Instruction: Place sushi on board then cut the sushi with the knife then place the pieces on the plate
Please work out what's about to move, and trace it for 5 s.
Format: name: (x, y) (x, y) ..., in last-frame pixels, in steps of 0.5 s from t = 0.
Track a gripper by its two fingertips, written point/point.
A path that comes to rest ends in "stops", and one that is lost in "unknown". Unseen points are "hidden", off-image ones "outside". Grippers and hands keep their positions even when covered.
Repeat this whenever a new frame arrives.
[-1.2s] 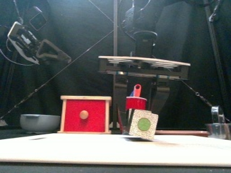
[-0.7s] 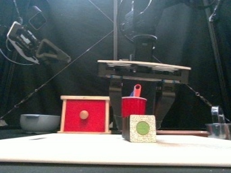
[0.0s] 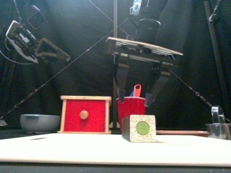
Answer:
robot's left gripper: (66, 55)/(66, 55) (66, 54)/(66, 53) (67, 55)/(67, 55) (68, 58)/(68, 58) (68, 58)/(68, 58) (67, 59)/(67, 59) (66, 62)/(66, 62) (66, 62)/(65, 62) (65, 63)/(65, 63) (64, 64)/(64, 64) (64, 64)/(64, 64)
robot's right gripper: (120, 92)/(147, 97) (122, 76)/(140, 84) (138, 68)/(149, 76) (144, 70)/(151, 78) (136, 74)/(141, 83) (132, 77)/(137, 86) (134, 78)/(138, 87) (134, 80)/(138, 89) (134, 80)/(138, 88) (134, 84)/(138, 92) (131, 85)/(135, 92)

